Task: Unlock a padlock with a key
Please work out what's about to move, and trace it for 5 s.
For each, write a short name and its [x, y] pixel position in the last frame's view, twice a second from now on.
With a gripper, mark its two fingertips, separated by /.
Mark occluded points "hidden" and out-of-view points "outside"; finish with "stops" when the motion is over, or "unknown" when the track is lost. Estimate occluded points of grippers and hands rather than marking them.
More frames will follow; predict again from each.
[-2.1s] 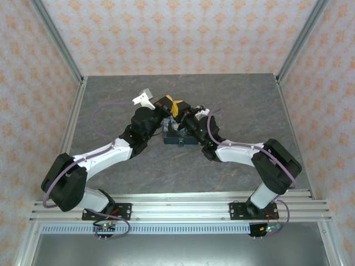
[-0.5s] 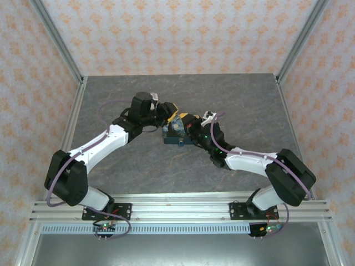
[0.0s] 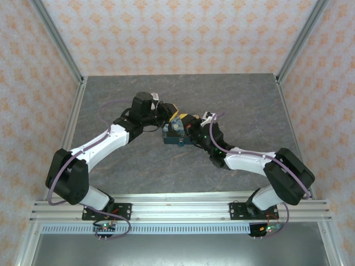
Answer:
robot's left gripper: [179, 113]/[180, 111] [180, 115]/[181, 113] [180, 116]/[182, 114] [181, 118]/[183, 115] [183, 117]/[183, 116] [179, 116]/[179, 116] [177, 109]/[177, 109] [178, 105]/[178, 105] [180, 102]/[180, 102] [181, 103]/[181, 103] [183, 104]/[183, 104]
robot's right gripper: [179, 117]/[179, 117] [179, 117]/[179, 117] [180, 118]/[180, 118] [181, 118]/[181, 118] [180, 118]/[180, 118] [191, 121]/[193, 127] [199, 115]/[201, 119] [184, 101]/[186, 105] [177, 103]/[178, 106] [181, 105]/[182, 109] [182, 104]/[182, 106]

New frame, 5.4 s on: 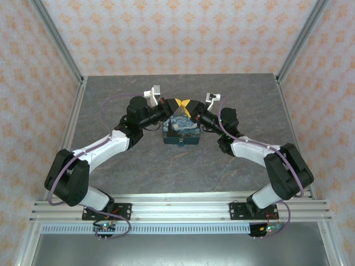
robot's right gripper: [181, 105]/[181, 106] [181, 105]/[181, 106] [181, 106]/[182, 108] [182, 109]/[182, 111] [181, 109]/[182, 110] [181, 108]/[181, 109] [181, 108]/[181, 108] [181, 108]/[182, 110] [185, 105]/[187, 106] [185, 107]/[188, 109] [183, 103]/[184, 106]

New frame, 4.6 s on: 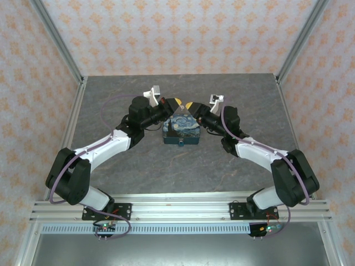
small silver key: [182, 107] [182, 107] [182, 107] [182, 107] [182, 107] [181, 108] [181, 108] [183, 109] [189, 116] [191, 121] [192, 122]
robot's left gripper: [183, 103]/[183, 103] [183, 103]/[183, 103] [183, 103]/[183, 103] [183, 103]/[183, 103] [183, 103]/[183, 103] [183, 103]/[183, 103] [182, 104]/[182, 104] [176, 107]/[181, 102] [161, 128]/[171, 122] [170, 153]/[179, 152] [176, 147]/[185, 148]
robot's right gripper: [185, 107]/[187, 109] [183, 103]/[184, 105] [180, 104]/[181, 106] [181, 105]/[181, 106] [180, 107]/[181, 108] [180, 107]/[180, 108] [180, 108]/[180, 108] [183, 109]/[183, 109] [189, 117]/[189, 117] [190, 121]/[190, 121] [192, 124]/[192, 124]

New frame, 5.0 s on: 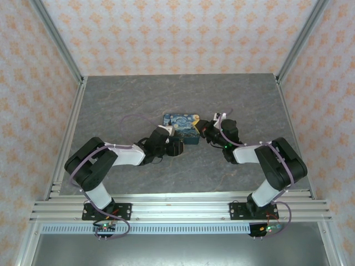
Starry Night tin box: [181, 129] [183, 127] [185, 125] [186, 123] [187, 122] [188, 122] stops
robot's left gripper: [176, 146]/[185, 148] [178, 143]/[187, 144] [183, 139]/[191, 141] [188, 138]/[196, 141] [188, 137]/[196, 139] [190, 136]/[196, 136] [190, 136]/[196, 136] [191, 138]/[197, 138] [193, 135]/[198, 134] stops

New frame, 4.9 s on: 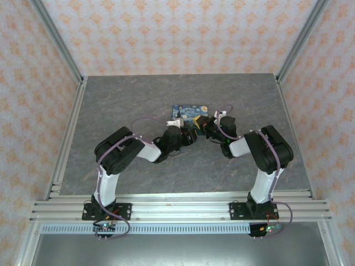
small silver key: [194, 118] [194, 118] [195, 119] [196, 119] [198, 120] [199, 121] [198, 125] [196, 129] [196, 135] [198, 141] [196, 140]
Starry Night tin box: [190, 120] [190, 120] [187, 119] [187, 121] [186, 124] [185, 126] [185, 127] [185, 128] [186, 127] stops
robot's left gripper: [193, 136]/[199, 135] [193, 135]/[197, 135] [196, 134]/[197, 133] [194, 136]/[195, 136] [186, 142]/[187, 142] [188, 142]/[188, 142] [188, 140]/[189, 140] [188, 143]/[188, 143] [189, 141]/[189, 141] [190, 137]/[190, 136] [190, 136]/[191, 136]
robot's right gripper: [193, 119]/[193, 119] [193, 120]/[193, 120] [194, 120]/[194, 120] [198, 112]/[198, 112] [196, 113]/[196, 113] [199, 122]/[199, 122] [195, 141]/[195, 141] [196, 134]/[196, 134] [197, 140]/[197, 140] [199, 142]/[199, 142] [195, 139]/[195, 139]

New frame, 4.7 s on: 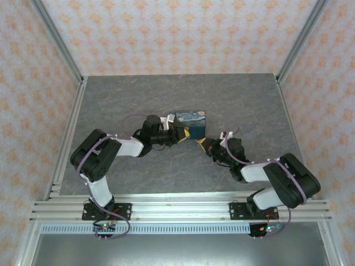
small silver key: [197, 141] [195, 139] [193, 138] [192, 137] [192, 137] [192, 136] [191, 136] [191, 135] [190, 134] [189, 132] [188, 131]
small blue padlock: [188, 136] [188, 136] [189, 136] [188, 136] [188, 135] [188, 135] [187, 134] [187, 134] [186, 133] [186, 131] [185, 130]
robot's left gripper: [190, 137]/[191, 136] [190, 136]/[191, 136] [190, 136]/[191, 136] [190, 136]/[190, 136] [190, 136]/[190, 135] [189, 135]/[190, 135] [189, 135]/[190, 134] [189, 134]/[189, 133] [188, 133]/[189, 132] [188, 131]/[188, 131] [187, 129]/[187, 128]
robot's right gripper: [198, 142]/[198, 142] [195, 139]/[195, 139] [193, 138]/[193, 138] [193, 138]/[193, 138] [192, 138]/[192, 138] [192, 137]/[192, 138] [192, 137]/[192, 137] [191, 136]/[191, 136] [190, 135]/[190, 135] [190, 133]/[190, 133] [188, 131]/[189, 131]

